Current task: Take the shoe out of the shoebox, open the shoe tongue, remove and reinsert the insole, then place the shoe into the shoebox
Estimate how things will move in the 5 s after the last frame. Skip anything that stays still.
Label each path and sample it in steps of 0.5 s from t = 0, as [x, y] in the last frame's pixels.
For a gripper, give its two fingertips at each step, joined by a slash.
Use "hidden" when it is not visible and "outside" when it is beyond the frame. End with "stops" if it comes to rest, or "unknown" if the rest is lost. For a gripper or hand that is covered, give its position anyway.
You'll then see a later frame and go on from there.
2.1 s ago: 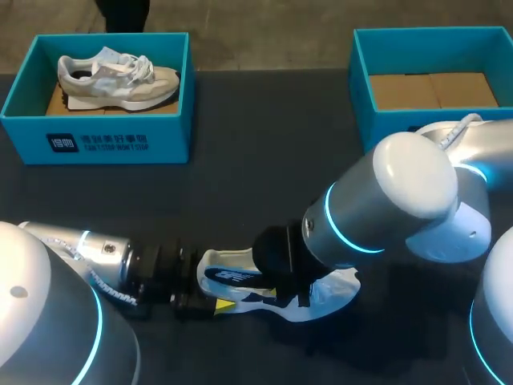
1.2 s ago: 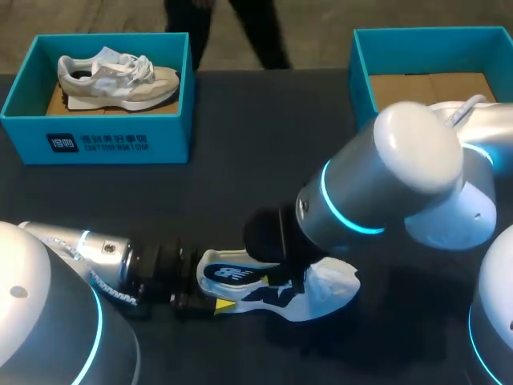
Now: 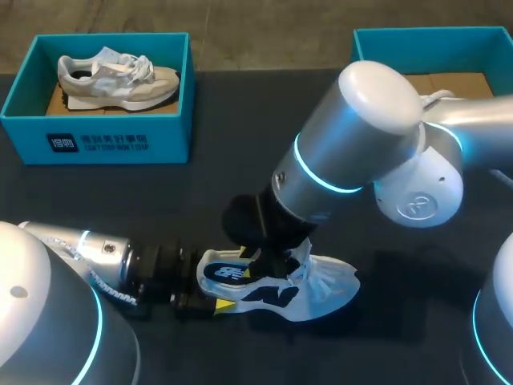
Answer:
black insole: [273, 281] [273, 281] [273, 281] [273, 281] [273, 281] [273, 281] [273, 281] [273, 280] [270, 278] [265, 274] [261, 266]
robot's right gripper: [247, 275]/[245, 260] [243, 269]/[243, 268] [246, 264]/[246, 264] [248, 264]/[247, 258] [250, 269]/[247, 253] [249, 272]/[246, 256] [250, 275]/[249, 260] [249, 275]/[249, 265] [247, 278]/[247, 272] [241, 273]/[241, 271] [229, 252]/[229, 250]

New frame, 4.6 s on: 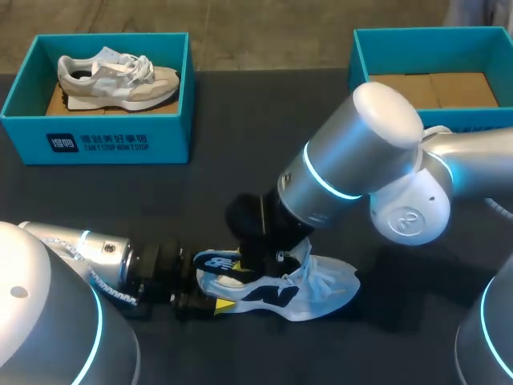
black insole: [265, 274] [261, 265] [256, 256] [255, 231] [264, 213] [270, 182] [286, 173] [295, 146] [318, 137] [345, 133] [372, 129]
robot's right gripper: [237, 269]/[237, 267] [232, 250]/[232, 249] [235, 241]/[235, 240] [232, 205]/[232, 204] [249, 203]/[249, 202] [252, 158]/[253, 157] [267, 147]/[268, 146] [275, 115]/[276, 114] [293, 85]/[293, 84] [332, 90]/[332, 89] [365, 87]/[365, 87]

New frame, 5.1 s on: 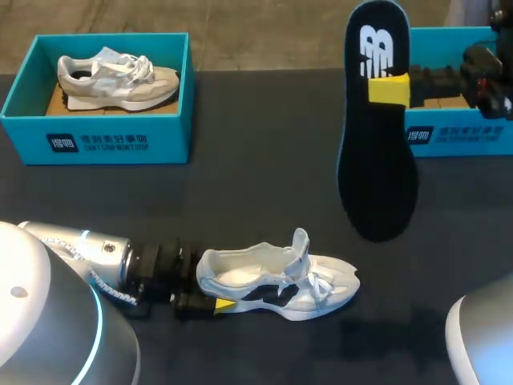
black insole: [378, 128] [375, 149] [374, 164] [374, 164] [372, 165] [371, 166] [370, 167] stops
robot's left gripper: [238, 267]/[235, 302] [238, 267]/[235, 302] [238, 267]/[235, 302] [236, 265]/[232, 303] [222, 262]/[216, 301] [200, 258]/[193, 297] [190, 247]/[181, 287] [197, 248]/[191, 289] [205, 248]/[201, 289] [212, 249]/[208, 289] [223, 228]/[221, 270]
robot's right gripper: [370, 92]/[370, 91] [368, 118]/[368, 117] [365, 131]/[365, 131] [367, 133]/[366, 132] [367, 133]/[366, 132] [366, 133]/[366, 132] [366, 133]/[365, 133] [366, 135]/[365, 134] stops

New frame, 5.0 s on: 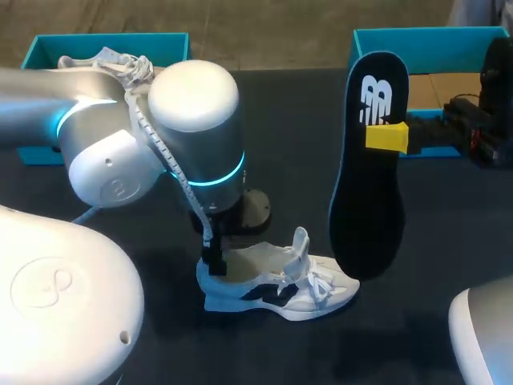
white sneaker with black logo: [279, 284] [279, 284] [279, 284] [279, 284] [279, 283] [277, 276] [256, 265] [242, 266] [240, 280] [255, 297] [265, 303]
robot's left gripper: [223, 228]/[221, 270] [241, 217]/[239, 257] [257, 230]/[253, 267] [263, 243]/[261, 268] [268, 259]/[268, 261] [269, 255]/[269, 256] [253, 242]/[252, 243] [243, 236]/[242, 237] [248, 247]/[247, 247] [266, 270]/[264, 270] [275, 281]/[274, 281]

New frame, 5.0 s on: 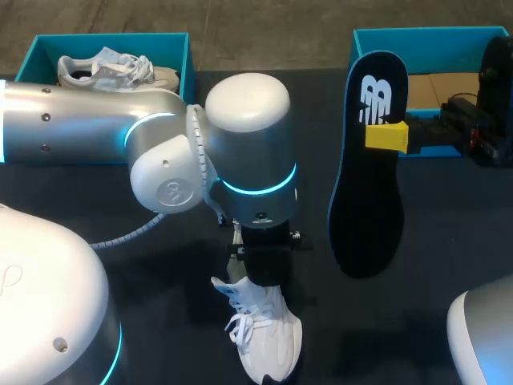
black insole: [369, 170] [369, 170] [369, 170] [369, 170] [369, 170] [369, 170] [369, 170] [369, 170] [369, 170] [366, 165] [358, 151]
robot's left gripper: [275, 281]/[274, 281] [284, 280]/[282, 281] [307, 268]/[275, 273] [320, 232]/[276, 248] [295, 211]/[256, 234] [274, 206]/[241, 228] [272, 192]/[251, 220] [266, 183]/[253, 211] [263, 177]/[252, 206] stops
robot's right gripper: [366, 138]/[365, 137] [366, 138]/[365, 137] [366, 138]/[366, 137] [366, 138]/[365, 137] [365, 138]/[365, 137] [366, 138]/[365, 138] [366, 138]/[366, 138] [366, 138]/[366, 137] [366, 138]/[366, 137] [356, 134]/[356, 134] [350, 106]/[350, 106]

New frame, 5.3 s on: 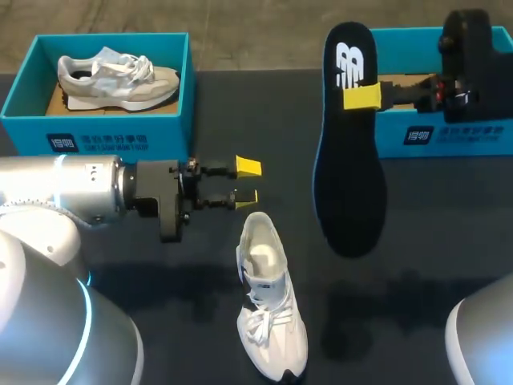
black insole: [350, 145] [352, 140] [341, 127] [331, 113] [323, 104] [328, 110] [338, 129] [336, 142] stops
robot's left gripper: [260, 170]/[257, 195] [267, 163]/[263, 187] [266, 162]/[263, 186] [266, 162]/[262, 186] [267, 162]/[263, 185] [267, 162]/[263, 185] [267, 162]/[263, 185] [266, 160]/[262, 184] [271, 137]/[271, 162] [296, 119]/[294, 143] [321, 110]/[318, 129]
robot's right gripper: [344, 101]/[343, 101] [345, 94]/[345, 94] [335, 69]/[335, 70] [324, 59]/[323, 60] [317, 57]/[316, 58] [316, 67]/[316, 68] [328, 85]/[328, 86] [325, 97]/[325, 99] stops

